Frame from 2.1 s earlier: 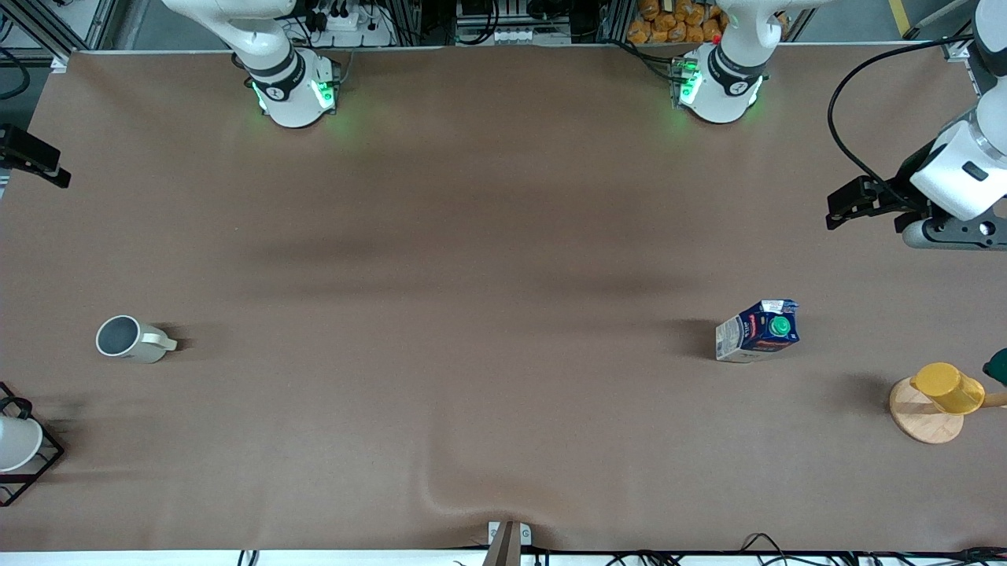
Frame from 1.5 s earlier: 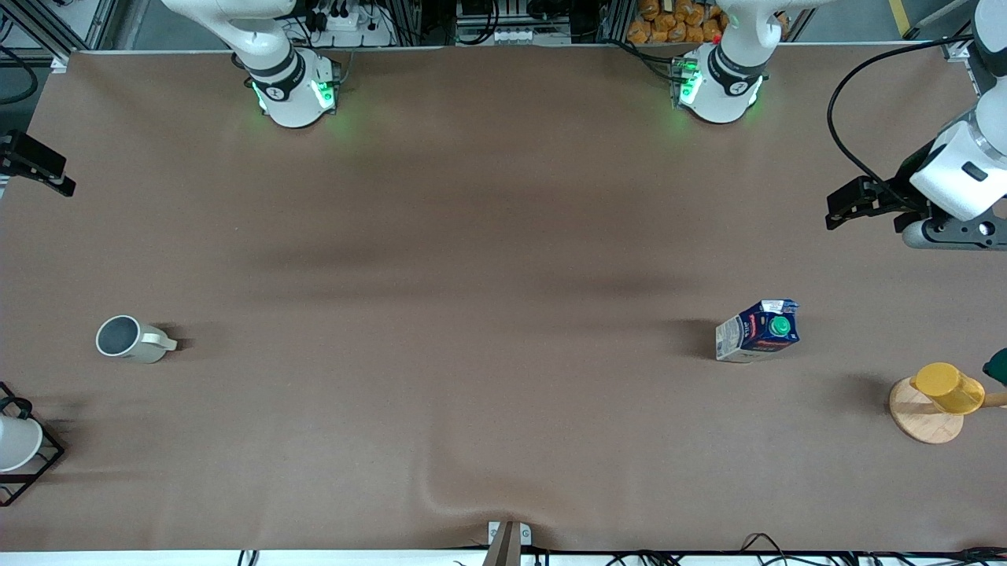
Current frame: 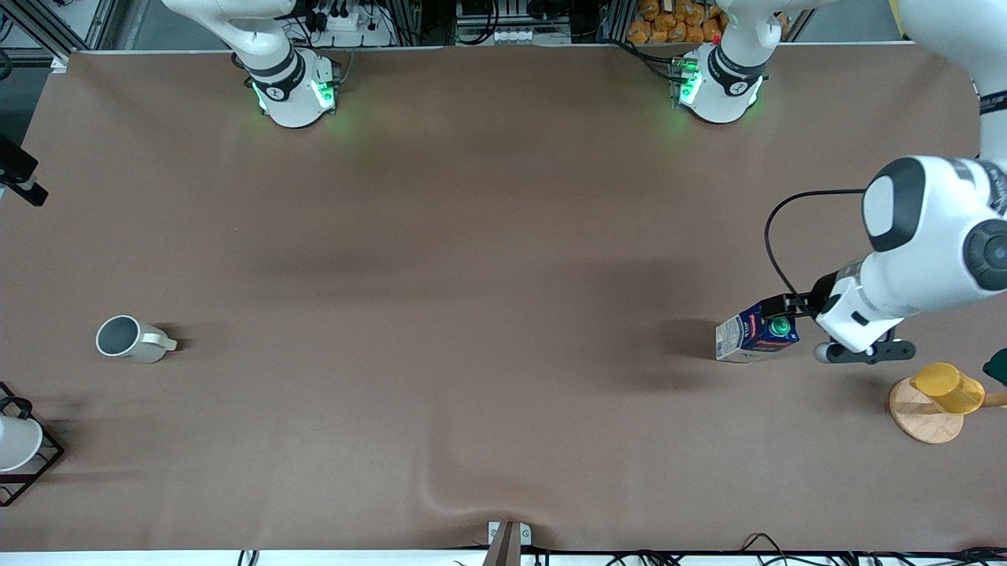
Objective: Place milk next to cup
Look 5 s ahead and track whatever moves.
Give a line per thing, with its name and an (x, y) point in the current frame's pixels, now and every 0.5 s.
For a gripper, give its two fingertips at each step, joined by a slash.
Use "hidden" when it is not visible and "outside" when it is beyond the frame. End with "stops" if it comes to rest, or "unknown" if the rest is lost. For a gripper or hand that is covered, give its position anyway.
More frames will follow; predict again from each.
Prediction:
grey mug: (134, 338) (134, 338) (134, 338) (134, 338) (134, 338) (134, 338) (134, 338) (133, 341) (138, 352) (209, 368) (353, 369)
blue and white milk carton: (757, 330) (757, 330) (757, 330) (757, 330) (757, 330) (757, 330) (757, 330) (760, 331) (734, 319) (675, 300) (659, 289)
robot's left gripper: (766, 314)/(815, 312) (756, 318)/(804, 316) (750, 319)/(798, 317) (747, 326)/(794, 325) (745, 332)/(788, 331) (748, 334)/(795, 332) (751, 330)/(789, 328) (762, 332)/(783, 331) (750, 316)/(770, 315) (669, 286)/(690, 284) (660, 283)/(681, 280)
robot's right gripper: outside/(41, 201) outside/(52, 209) (47, 292)/(104, 293) (90, 332)/(141, 330) (87, 330)/(135, 327) (104, 332)/(150, 330) (130, 333)/(172, 331) (152, 340)/(172, 340) (146, 353)/(161, 353) (209, 373)/(225, 368) (369, 362)/(385, 354)

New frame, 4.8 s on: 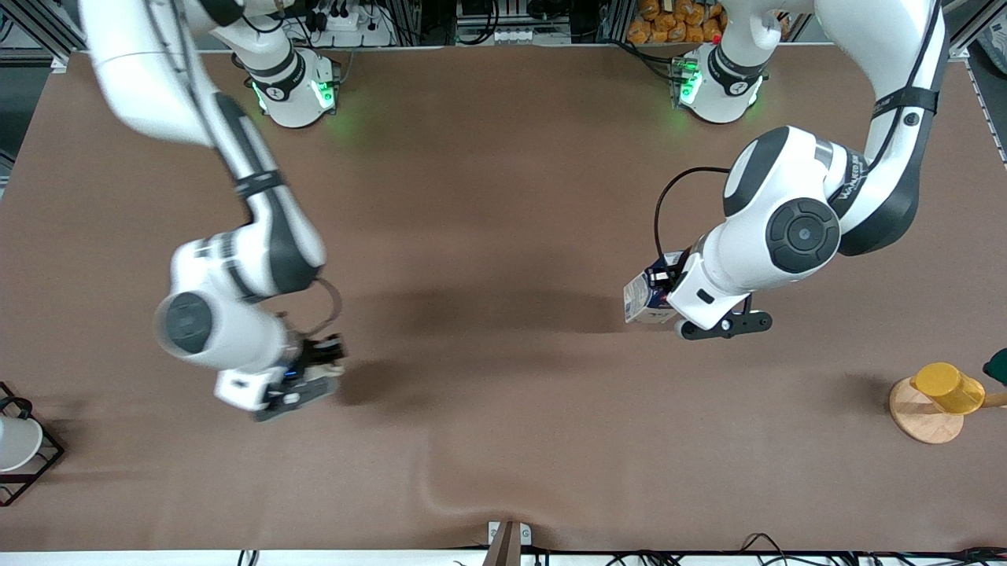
grey mug: (313, 377) (443, 351) (485, 341) (504, 341) stops
blue and white milk carton: (659, 289) (659, 289) (659, 289) (659, 289) (645, 286) (593, 265) (534, 251) (520, 266) (520, 278) (510, 280) (510, 283)
robot's left gripper: (660, 283)/(681, 280) (660, 283)/(682, 281) (661, 284)/(682, 281) (661, 284)/(682, 281) (659, 284)/(681, 281) (589, 252)/(610, 248) (519, 229)/(540, 227) (514, 259)/(534, 257) (514, 268)/(533, 265) (504, 268)/(525, 266) (505, 271)/(527, 268)
robot's right gripper: (316, 369)/(332, 362) (458, 338)/(472, 327) (494, 324)/(504, 311) (516, 330)/(529, 317) (515, 335)/(548, 303) (410, 348)/(458, 322) (179, 359)/(230, 350) (59, 291)/(118, 286) (11, 197)/(82, 188) (38, 192)/(108, 193) (48, 192)/(119, 194)

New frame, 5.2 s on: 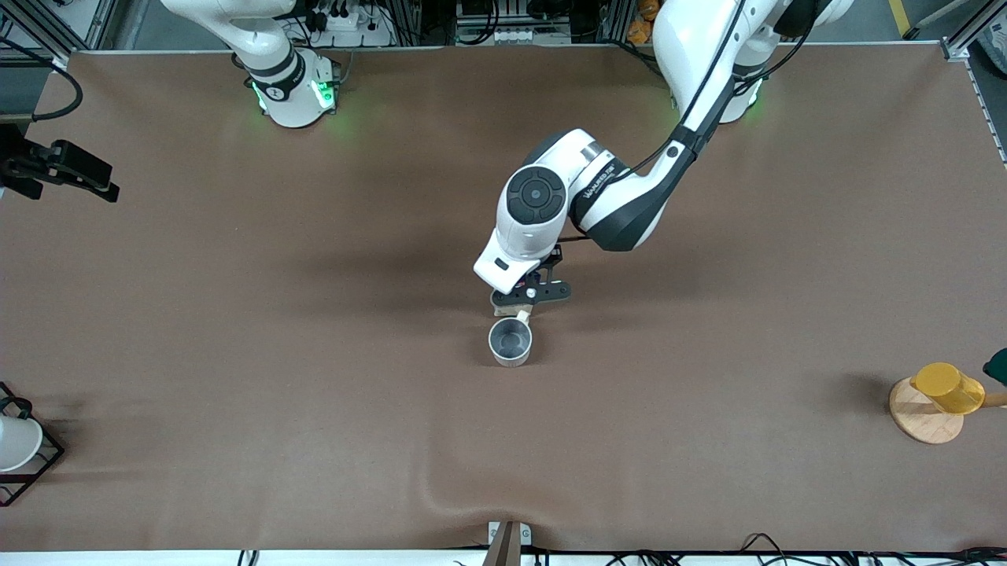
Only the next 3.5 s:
robot's left gripper: (506, 271)/(527, 269) (507, 271)/(530, 268) (498, 272)/(538, 267) (505, 262)/(556, 255) (618, 242)/(674, 226) (734, 216)/(799, 211) (804, 211)/(872, 215) (821, 215)/(888, 221)
robot's right gripper: (44, 193)/(115, 195) (34, 197)/(104, 197) (24, 196)/(94, 195) (8, 192)/(76, 190) (14, 187)/(83, 184) (26, 190)/(97, 186) (30, 213)/(97, 211) (71, 208)/(138, 204)

